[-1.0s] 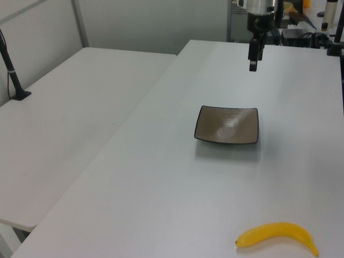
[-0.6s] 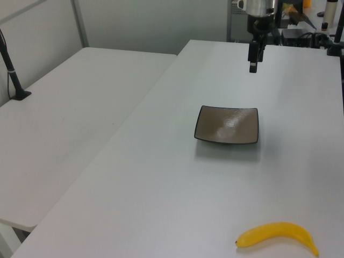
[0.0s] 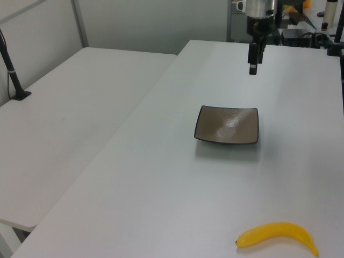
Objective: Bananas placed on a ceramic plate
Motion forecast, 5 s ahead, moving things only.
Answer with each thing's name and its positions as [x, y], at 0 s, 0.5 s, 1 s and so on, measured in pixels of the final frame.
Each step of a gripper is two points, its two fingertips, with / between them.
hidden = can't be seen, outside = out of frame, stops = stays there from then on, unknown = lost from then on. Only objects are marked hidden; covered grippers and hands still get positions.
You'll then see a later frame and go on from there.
yellow banana: [277, 232] [277, 232] [277, 232] [277, 232] [277, 232] [277, 232] [277, 234] [276, 232] [250, 180] [234, 126] [231, 106]
gripper: [259, 64]/[253, 74] [259, 78]/[255, 89] [259, 95]/[259, 109] [270, 127]/[278, 145] [272, 165]/[280, 186] [278, 207]/[289, 231] [279, 225]/[289, 247] [280, 233]/[284, 241] [251, 180]/[253, 187] [235, 121]/[237, 126] [237, 98]/[238, 103]

